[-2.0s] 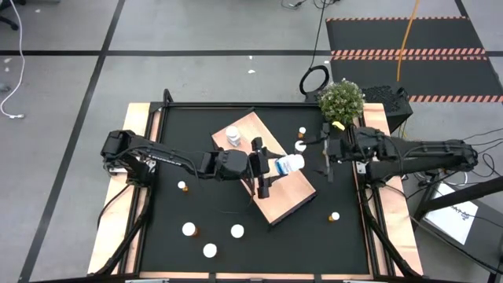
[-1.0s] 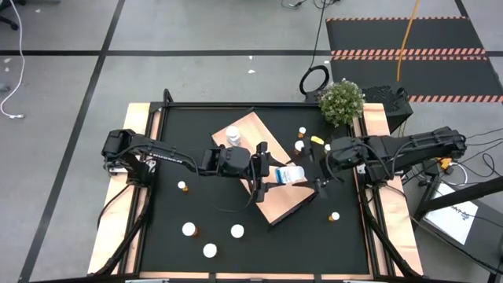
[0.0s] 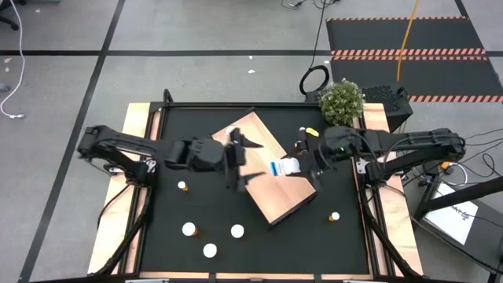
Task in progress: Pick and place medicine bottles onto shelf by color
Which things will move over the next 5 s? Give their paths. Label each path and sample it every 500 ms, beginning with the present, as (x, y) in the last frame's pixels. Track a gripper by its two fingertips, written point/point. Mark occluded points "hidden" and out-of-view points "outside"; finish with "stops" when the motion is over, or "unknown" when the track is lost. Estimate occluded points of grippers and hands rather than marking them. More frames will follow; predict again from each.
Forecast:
white bottle with blue label: (285, 167) (271, 146) (258, 128) (254, 123) stops
left gripper: (263, 146)/(266, 173) (235, 138)/(239, 159) (210, 131)/(215, 147) stops
right gripper: (281, 158)/(286, 175) (267, 138)/(273, 154) (254, 120)/(261, 135) (249, 116)/(257, 130) (248, 117)/(255, 131) (247, 116)/(255, 130) (246, 116)/(252, 131) (247, 114)/(253, 129) (249, 113)/(256, 127) stops

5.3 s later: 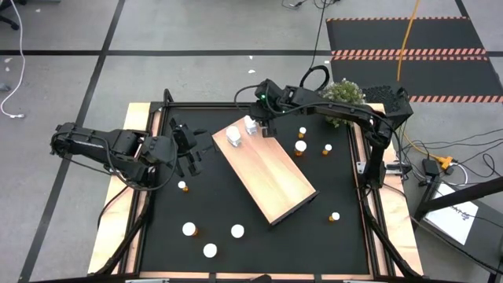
left gripper: (207, 130)/(215, 145) (207, 130)/(215, 145) (208, 131)/(215, 146) (212, 137)/(216, 153) (220, 152)/(220, 171) (220, 175)/(217, 194) (222, 197)/(216, 217) (233, 214)/(224, 234) (238, 219)/(229, 239) (240, 222)/(231, 241) (240, 224)/(232, 240)
right gripper: (248, 116)/(257, 126) (248, 115)/(257, 125) (255, 109)/(266, 124) (285, 121)/(291, 142) (296, 138)/(298, 150) (300, 139)/(302, 150) stops

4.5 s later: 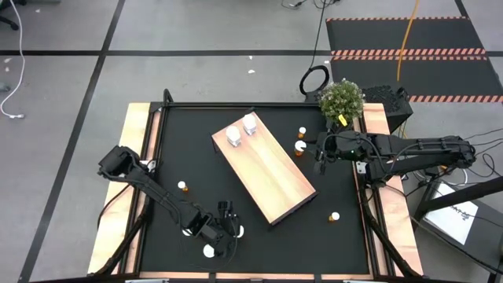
orange bottle with white cap: (237, 232) (237, 232) (239, 233) (238, 230) (237, 205) (239, 174) (243, 149) (245, 153) stops
left gripper: (240, 222)/(231, 241) (240, 224)/(232, 240) (240, 226)/(234, 240) (239, 223)/(234, 237) (238, 198)/(233, 213) (240, 166)/(237, 181) (243, 142)/(243, 156) (246, 146)/(245, 160) stops

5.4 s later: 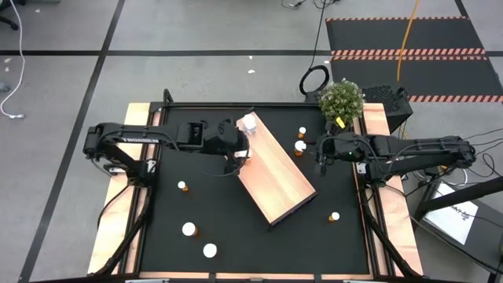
left gripper: (247, 142)/(246, 163) (235, 147)/(233, 163) (228, 152)/(225, 167) stops

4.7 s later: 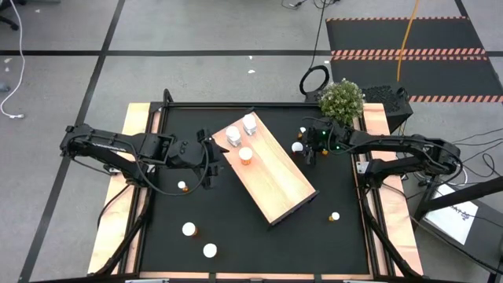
orange bottle with white cap: (297, 149) (297, 148) (297, 148) (296, 145) (296, 144) (296, 143) (296, 143) (296, 143) (298, 141) (301, 138) (292, 129)
right gripper: (297, 140)/(298, 153) (297, 140)/(297, 152) (297, 139)/(296, 148) (302, 137)/(302, 150) (300, 135)/(301, 150) (296, 135)/(298, 150) (295, 136)/(297, 150) (296, 136)/(298, 149) (298, 133)/(299, 146) (303, 130)/(300, 142) (293, 120)/(292, 134)

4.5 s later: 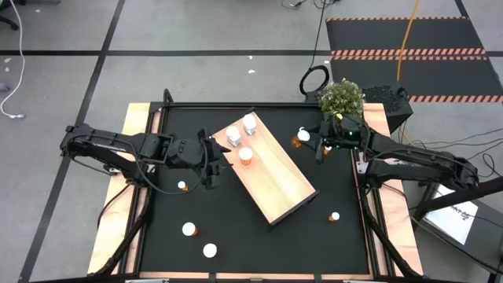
orange bottle with white cap: (301, 138) (292, 129) (284, 120) (277, 115) (269, 124) (265, 137) (262, 141) stops
left gripper: (232, 150)/(233, 165) (230, 151)/(229, 167) (228, 153)/(225, 168) (226, 153)/(222, 169) stops
right gripper: (303, 130)/(300, 142) (293, 120)/(292, 134) (283, 110)/(284, 125) (275, 104)/(277, 121) (268, 113)/(269, 129) (261, 127)/(264, 142) (258, 132)/(262, 146) (257, 134)/(261, 148) (257, 133)/(261, 147) (257, 133)/(262, 147) (264, 134)/(267, 150)

